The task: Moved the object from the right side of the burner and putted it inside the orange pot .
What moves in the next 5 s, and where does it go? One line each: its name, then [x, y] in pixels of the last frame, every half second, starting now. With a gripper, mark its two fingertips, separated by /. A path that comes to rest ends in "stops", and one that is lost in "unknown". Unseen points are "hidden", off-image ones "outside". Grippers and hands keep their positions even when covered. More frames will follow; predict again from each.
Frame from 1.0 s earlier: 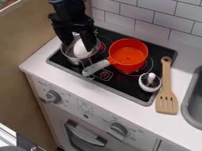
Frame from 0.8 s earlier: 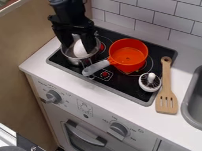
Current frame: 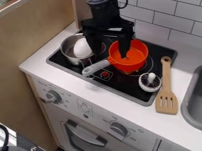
white toy mushroom: [150, 82] [150, 82] [150, 82] [150, 82] [149, 83] [149, 83] [148, 84] [149, 59] [137, 36] [130, 44] [129, 52]
black robot gripper: [97, 55]/[123, 58] [124, 68]/[153, 72] [140, 81]/[171, 82] [133, 84]/[164, 89] [132, 86]/[162, 92] [132, 88]/[161, 94] [132, 89]/[160, 96] [134, 66]/[160, 69] [123, 43]/[147, 46] [117, 50]/[140, 54] [116, 56]/[140, 60]

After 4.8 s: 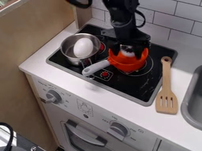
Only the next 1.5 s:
white toy mushroom: [128, 49] [131, 55] stops
black robot gripper: [116, 55]/[139, 59] [117, 58]/[143, 61] [116, 46]/[143, 50] [91, 33]/[119, 38]

